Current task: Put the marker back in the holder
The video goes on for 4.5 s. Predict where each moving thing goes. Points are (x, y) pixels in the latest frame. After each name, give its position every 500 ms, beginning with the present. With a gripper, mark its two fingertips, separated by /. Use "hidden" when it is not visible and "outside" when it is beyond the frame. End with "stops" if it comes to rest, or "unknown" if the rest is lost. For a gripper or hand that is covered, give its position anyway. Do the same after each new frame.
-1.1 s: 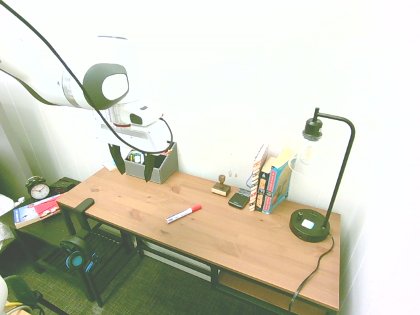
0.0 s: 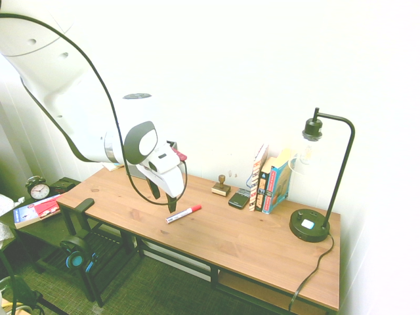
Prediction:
white marker with red cap: (183, 214) (183, 214) (183, 214) (180, 206) (177, 197) (153, 157) (143, 154) (142, 161) (144, 163) (146, 163)
robot gripper: (157, 199)/(172, 213) (162, 206)/(174, 218) (166, 213)/(176, 224) (165, 207)/(172, 216) (163, 200)/(167, 205) (140, 156)/(142, 161) (130, 149)/(133, 153) (129, 155)/(133, 159) (131, 153)/(138, 161) (134, 148)/(145, 160)

